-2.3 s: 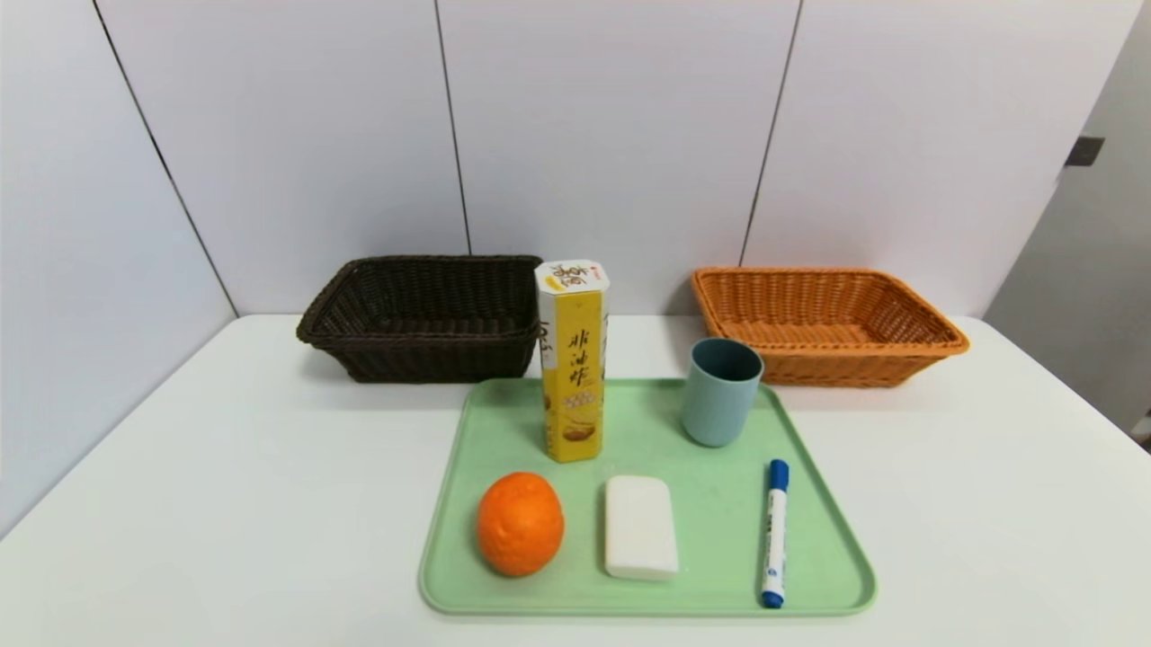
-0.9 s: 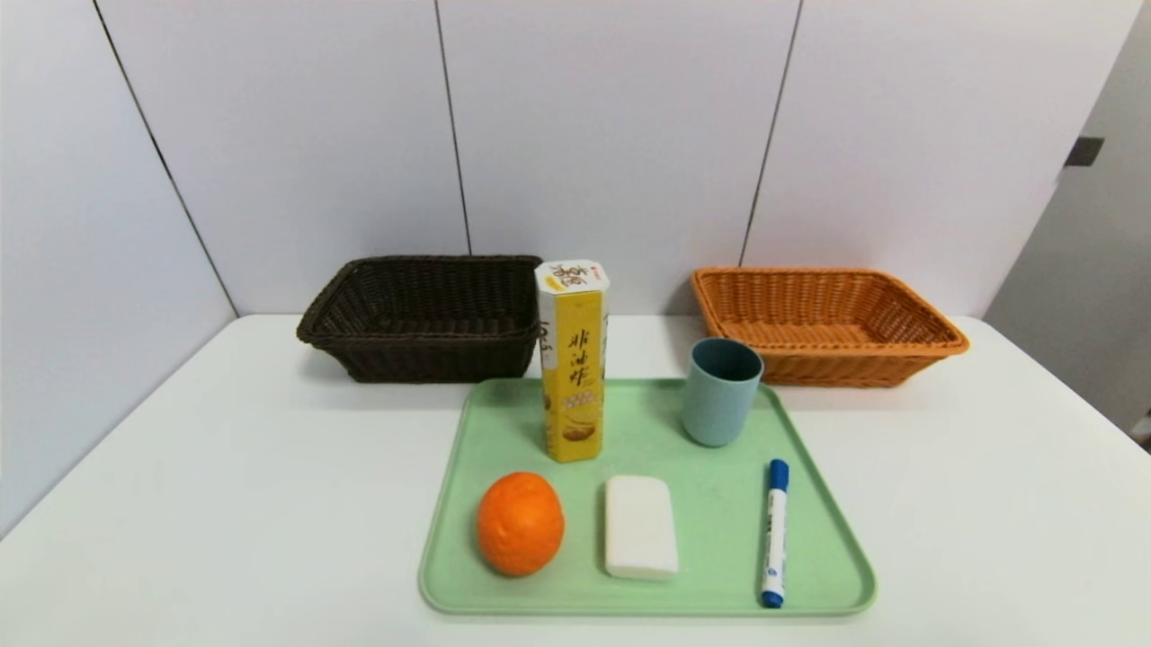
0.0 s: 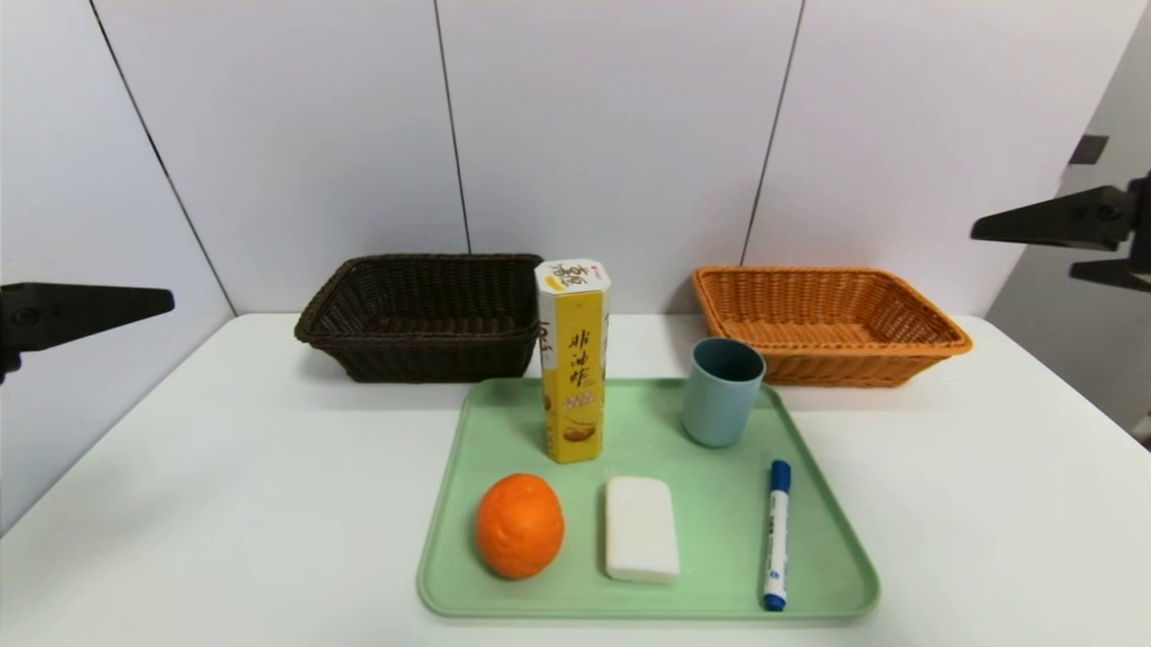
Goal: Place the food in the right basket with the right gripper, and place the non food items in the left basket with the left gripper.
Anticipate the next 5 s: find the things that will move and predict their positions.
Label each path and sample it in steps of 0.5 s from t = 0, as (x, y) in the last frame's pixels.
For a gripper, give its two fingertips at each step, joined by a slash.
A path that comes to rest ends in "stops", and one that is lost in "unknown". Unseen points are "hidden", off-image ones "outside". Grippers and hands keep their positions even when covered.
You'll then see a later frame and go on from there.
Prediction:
left gripper: (174, 300)/(81, 293) (274, 333)/(181, 323) (321, 348)/(227, 335) (349, 372)/(256, 360) (360, 394)/(266, 381) (363, 402)/(268, 389) (364, 407)/(270, 395) (361, 416)/(267, 403) (356, 424)/(262, 413) (353, 432)/(258, 421) (351, 439)/(255, 428)
right gripper: (971, 232)/(1070, 271) (770, 283)/(876, 321) (667, 336)/(793, 378) (560, 408)/(699, 443) (493, 458)/(633, 492) (470, 485)/(603, 526) (465, 498)/(591, 544) (463, 503)/(582, 549) (463, 505)/(577, 553) (469, 509)/(571, 552) (478, 514)/(559, 546)

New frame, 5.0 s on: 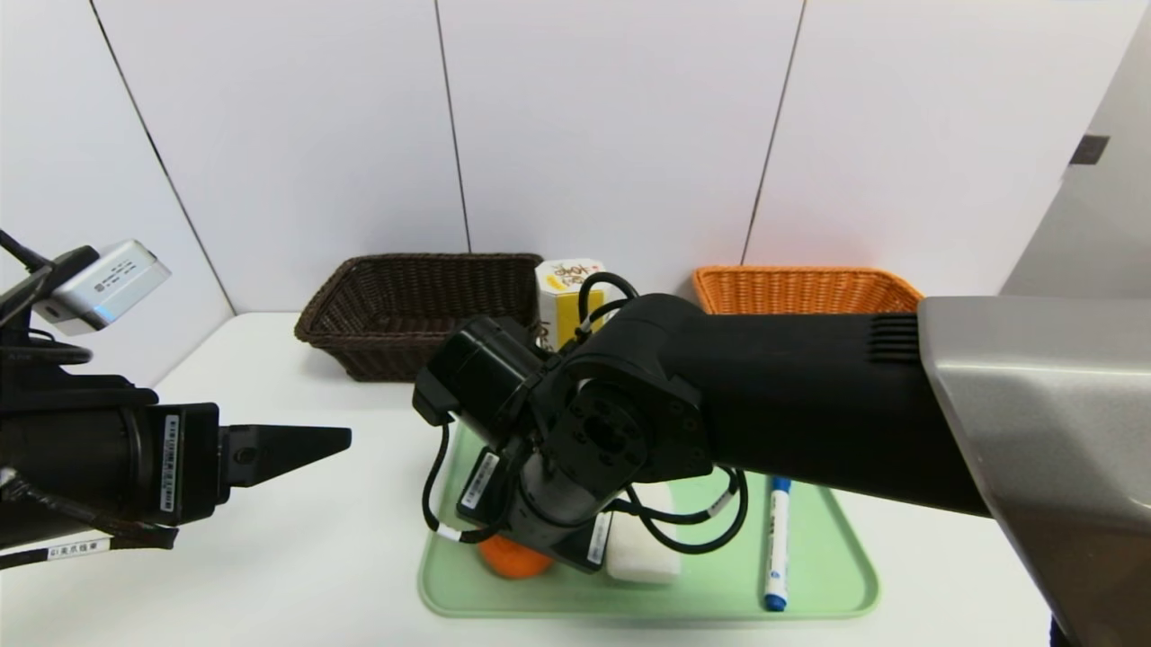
orange fruit: (520, 525) (522, 525) (525, 525) (638, 428) (751, 332) (828, 261) (795, 286) (788, 304) stops
right gripper: (478, 514)/(559, 546) (480, 506)/(568, 543) (482, 498)/(577, 539) (595, 408)/(685, 443) (708, 318)/(792, 347) (789, 254)/(863, 276) (766, 281)/(824, 299) (758, 294)/(824, 314) (754, 247)/(830, 267) (741, 206)/(826, 224) (703, 235)/(790, 246)

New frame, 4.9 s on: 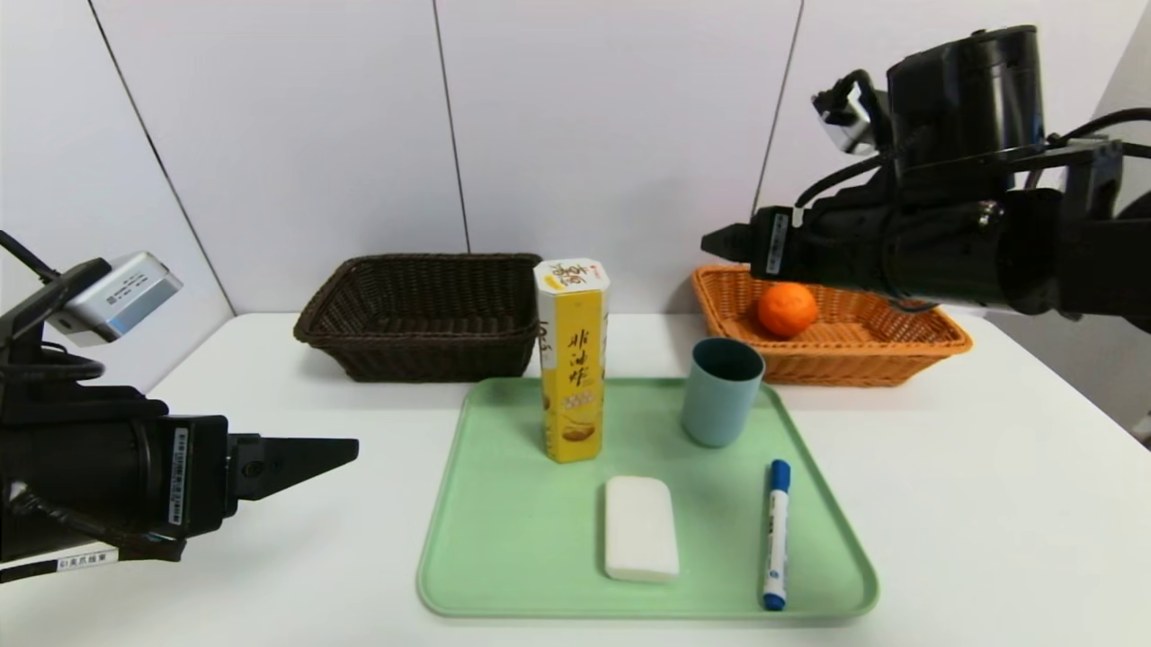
left gripper: (360, 448)/(261, 437) (349, 450)/(250, 434) (347, 461)/(250, 438) (363, 452)/(266, 437) (362, 458)/(265, 445) (365, 468)/(266, 454) (367, 471)/(269, 457) (370, 473)/(271, 458) (373, 475)/(274, 461) (377, 479)/(279, 464) (382, 482)/(285, 468)
right gripper: (701, 243)/(788, 253) (715, 213)/(807, 224) (708, 292)/(803, 297) (647, 365)/(743, 354) (570, 407)/(670, 381) (540, 438)/(640, 408) (529, 431)/(629, 402) (520, 420)/(620, 394) (513, 410)/(611, 385) (515, 395)/(611, 373) (517, 381)/(610, 361)

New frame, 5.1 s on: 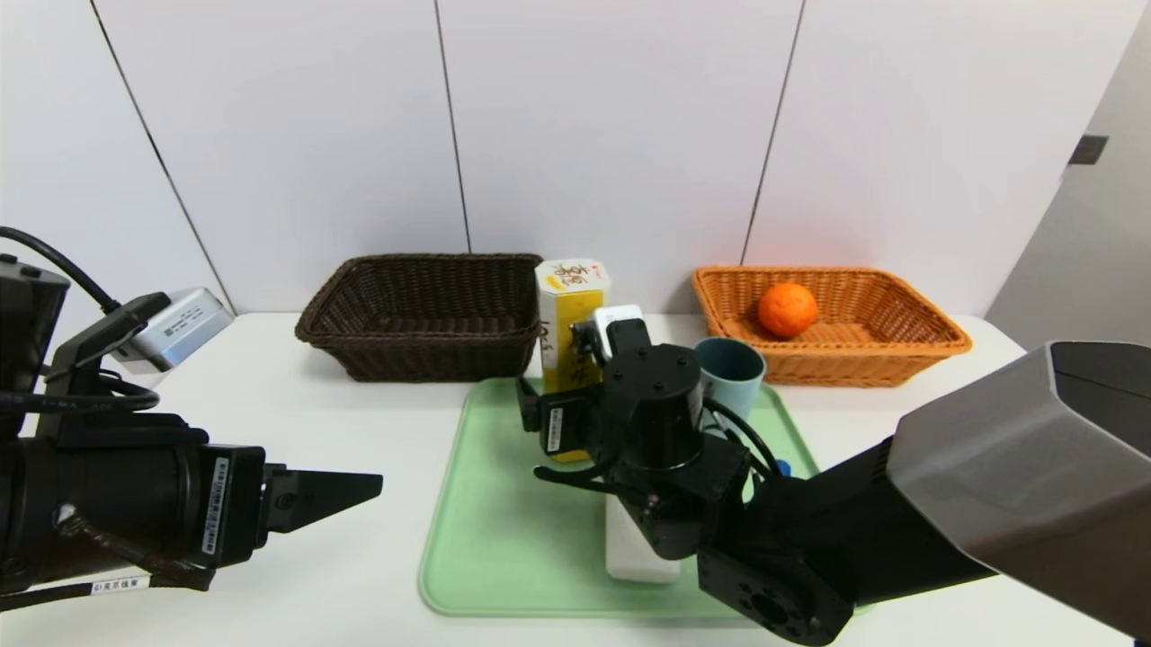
yellow potato chip box: (574, 359) (574, 359) (571, 358) (568, 357) (578, 335) (607, 283) (688, 199) (867, 107) (907, 145) (929, 183) (925, 210)
right gripper: (518, 377)/(610, 358) (513, 374)/(605, 355) (519, 371)/(602, 353) (527, 367)/(600, 353) (542, 345)/(611, 333) (565, 294)/(641, 284) (640, 211)/(723, 207) (821, 115)/(895, 120) (868, 148)/(934, 155) (894, 182)/(956, 188) (890, 208)/(951, 214)

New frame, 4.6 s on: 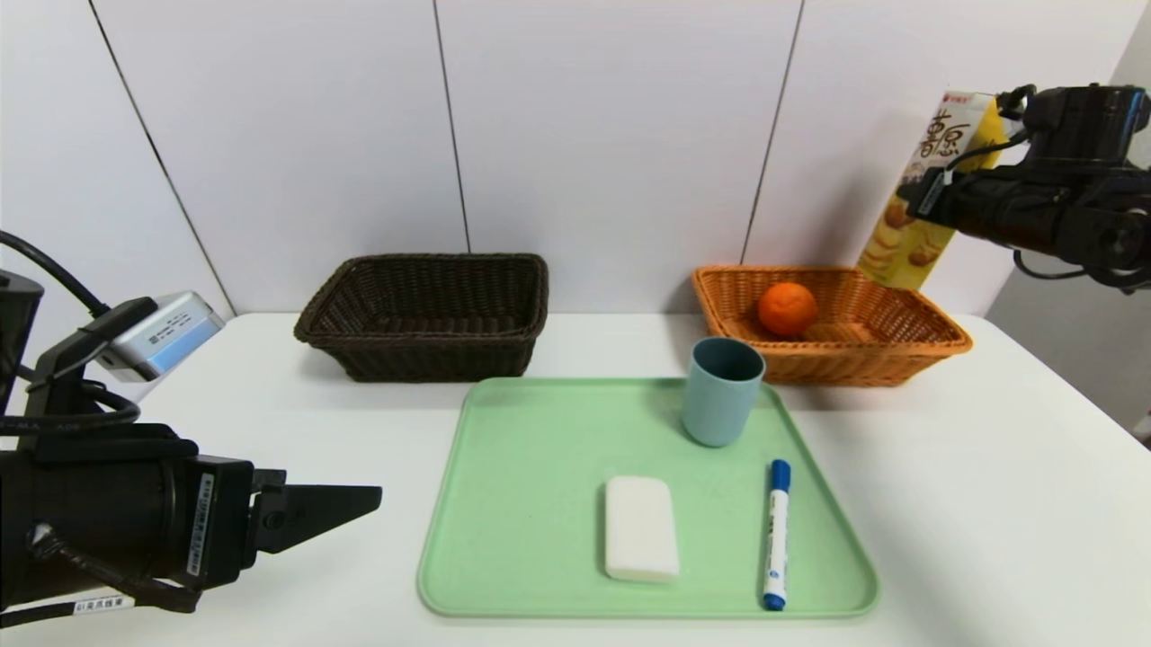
yellow potato chip box: (933, 190) (922, 215) (912, 239) (901, 260) (895, 265) stops
left gripper: (383, 496)/(286, 474) (382, 498)/(286, 476) (382, 500)/(286, 478) (381, 502)/(286, 480) (380, 502)/(285, 481) (379, 503)/(284, 482) (378, 503)/(282, 480) (369, 475)/(276, 438) (435, 386)/(344, 366) (558, 365)/(466, 345) (658, 435)/(542, 411)
right gripper: (899, 189)/(960, 194) (888, 213)/(949, 218) (877, 237)/(937, 243) (867, 254)/(929, 259) (862, 240)/(932, 243) (858, 223)/(937, 226) (901, 142)/(984, 147) (965, 44)/(1049, 60) (984, 143)/(1084, 174) (982, 283)/(1087, 337) (981, 335)/(1089, 393)

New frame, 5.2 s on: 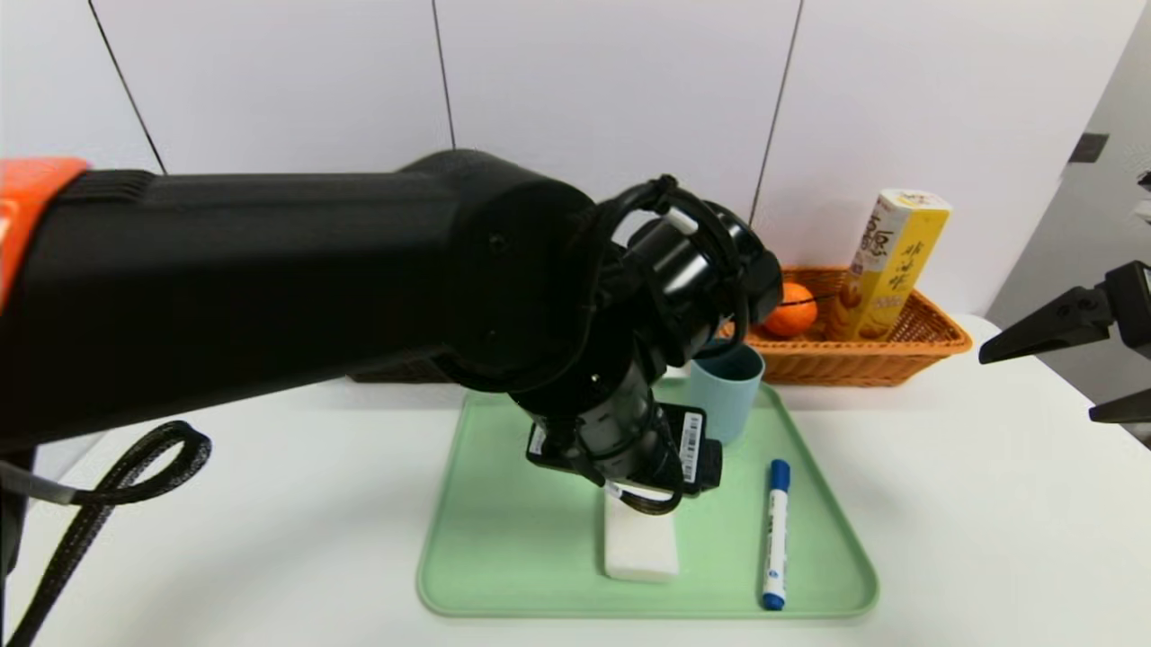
white soap bar: (640, 527) (640, 527) (640, 527) (641, 528) (642, 530) (644, 532) (603, 428) (552, 298) (456, 268) (385, 266) (376, 288)
left gripper: (698, 464)/(572, 437) (698, 500)/(578, 474) (704, 515)/(586, 492) (704, 523)/(593, 503) (694, 528)/(600, 511) (684, 533)/(606, 520) (641, 422)/(568, 418) (590, 283)/(518, 289) (491, 254)/(425, 264) (416, 254)/(357, 264) (405, 279)/(349, 286)
right gripper: (980, 356)/(1090, 415) (970, 384)/(1079, 442) (968, 396)/(1077, 454) (967, 403)/(1077, 460) (966, 407)/(1075, 464) (964, 411)/(1074, 468) (962, 408)/(1071, 464) (959, 403)/(1067, 459) (955, 400)/(1063, 456) (951, 396)/(1059, 452) (948, 392)/(1054, 446)

